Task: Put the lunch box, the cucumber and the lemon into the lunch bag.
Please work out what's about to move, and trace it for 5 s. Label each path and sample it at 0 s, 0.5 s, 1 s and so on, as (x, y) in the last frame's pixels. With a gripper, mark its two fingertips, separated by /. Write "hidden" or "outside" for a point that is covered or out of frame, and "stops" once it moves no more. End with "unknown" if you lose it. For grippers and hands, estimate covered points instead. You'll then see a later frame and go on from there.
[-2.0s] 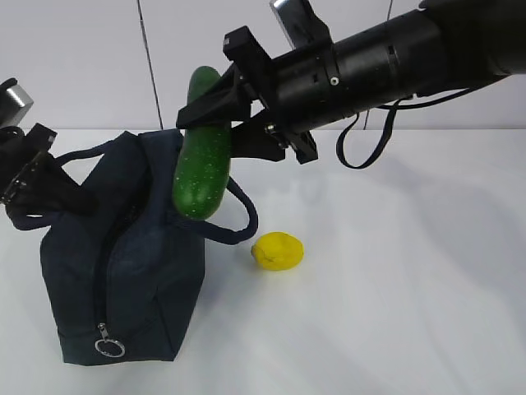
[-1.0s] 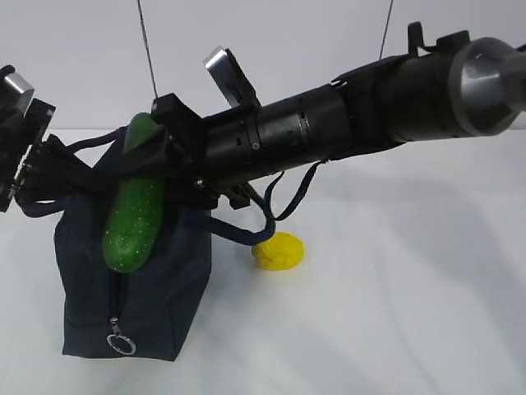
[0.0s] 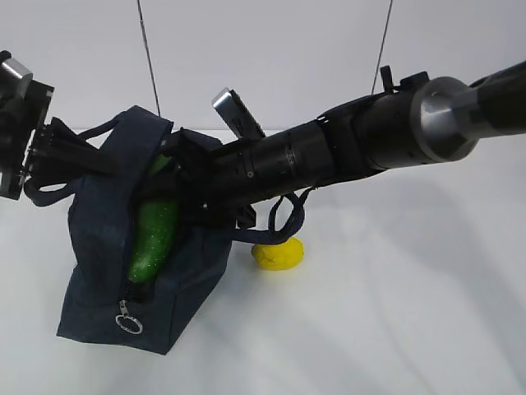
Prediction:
dark blue lunch bag: (145, 232) (148, 229) (149, 229) (148, 229) (146, 229) (140, 231) (123, 234) (103, 237) (98, 238) stops
green cucumber: (155, 214) (155, 202) hidden hidden hidden hidden hidden hidden hidden hidden hidden
robot's left gripper: (118, 175)/(119, 174) (120, 168)/(120, 167) (120, 168)/(121, 166) (120, 167)/(121, 166) (120, 167)/(121, 166) (114, 183)/(115, 182) (66, 192)/(66, 191) (32, 205)/(32, 204) (26, 213)/(27, 212) stops
robot's right gripper: (138, 196)/(160, 213) (138, 184)/(164, 202) (130, 184)/(164, 206) (179, 156)/(202, 186) (185, 125)/(202, 160) (201, 138)/(222, 165) (284, 184)/(315, 185) (308, 220)/(320, 193) (294, 230)/(293, 192) (290, 220)/(290, 182) (267, 238)/(272, 202)

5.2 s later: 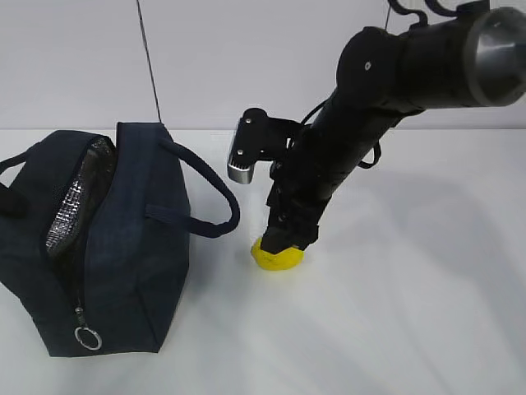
yellow lemon: (278, 251) (278, 251) (278, 251) (278, 251) (277, 252) (275, 254) (273, 257) (278, 278) (292, 261) (287, 226) (202, 158)
robot's left gripper: (24, 216)/(25, 215) (24, 216)/(25, 215) (24, 216)/(25, 215) (24, 216)/(25, 215) (24, 216)/(25, 215) (24, 216)/(25, 215) (24, 216)/(25, 215) (24, 216)/(25, 215) (22, 219)/(23, 218) (17, 227)/(18, 226) (18, 226)/(18, 225)
robot's right gripper: (267, 245)/(272, 209) (273, 265)/(276, 228) (273, 265)/(276, 228) (271, 270)/(275, 234) (271, 272)/(275, 235) (273, 271)/(275, 244) (269, 272)/(272, 247) (271, 291)/(275, 267) (284, 273)/(292, 253) (282, 232)/(298, 217) (177, 164)/(203, 168)

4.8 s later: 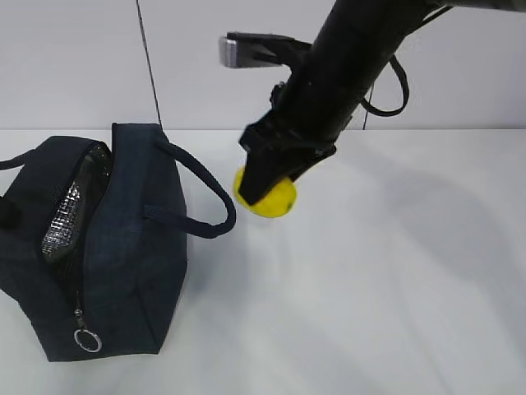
yellow lemon: (265, 192) (112, 112) (85, 121) (75, 139) (84, 169) (94, 193) (95, 193) (98, 216) (100, 220) (102, 219) (105, 220)
robot's left gripper: (17, 226)/(18, 226) (18, 226)/(19, 225) (18, 226)/(19, 225) (18, 226)/(19, 225) (18, 226)/(19, 225) (18, 226)/(19, 225) (20, 222)/(21, 221) (21, 221)/(22, 220) (25, 215)/(26, 214) (44, 204)/(53, 192) (61, 194)/(70, 181)
robot's right gripper: (251, 196)/(273, 187) (94, 99)/(126, 114) (57, 127)/(89, 139) (33, 116)/(66, 129) (38, 161)/(70, 169) (79, 191)/(108, 187) (80, 190)/(113, 185) (78, 193)/(114, 186) (105, 129)/(143, 122) (144, 171)/(182, 165) (131, 176)/(170, 174)

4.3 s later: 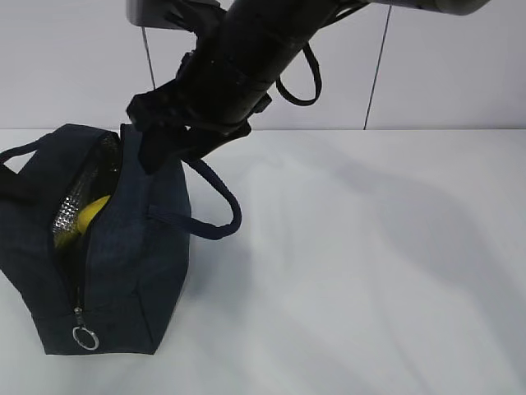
dark blue lunch bag: (98, 238) (99, 237) (99, 236) (100, 235) (139, 231) (201, 215) (248, 214) (249, 223) (249, 231) (249, 238) (245, 238)
yellow lemon: (100, 219) (104, 220) (107, 221) (111, 222) (137, 222) (197, 208) (235, 210) (241, 212) (247, 214) (251, 216) (244, 220)
robot's left gripper: (36, 205)/(40, 200) (58, 199)/(68, 185) (61, 194)/(70, 181) (66, 187)/(66, 187) (116, 183)/(116, 183) (176, 146)/(176, 146) (219, 167)/(219, 167) (221, 173)/(221, 173) (217, 176)/(222, 172) (215, 179)/(235, 160) (185, 171)/(203, 149)
robot's right gripper: (148, 162)/(185, 154) (134, 174)/(173, 171) (131, 189)/(170, 188) (148, 185)/(156, 185) (212, 183)/(213, 183) (279, 146)/(280, 145) (304, 134)/(305, 134) (321, 175)/(321, 174) (313, 178)/(318, 176) (288, 177)/(327, 159) (289, 122)/(325, 107)

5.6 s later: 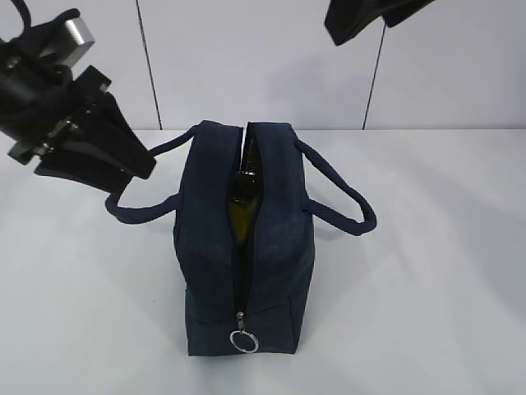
robot's left gripper: (136, 190)/(158, 176) (61, 146)/(82, 140) (39, 130)/(55, 127) outside outside stops
robot's right gripper: (334, 33)/(378, 20) (486, 67)/outside (470, 70)/(514, 58) (464, 144)/(501, 123) (402, 283)/(425, 227) (376, 347)/(397, 287) (334, 391)/(355, 340) outside outside/(280, 384) outside/(259, 361) outside/(256, 365)

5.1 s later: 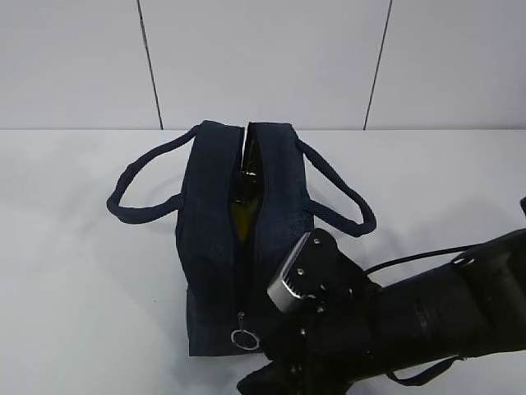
robot's right gripper: outside/(257, 360) (243, 393)/(261, 357) (233, 385)/(252, 349) (219, 369)/(238, 336) (205, 376)/(225, 341) (207, 375)/(227, 341) (213, 366)/(223, 348) (219, 356)/(219, 356) (220, 359)/(220, 359) (217, 329)/(217, 329) (224, 298)/(224, 298)

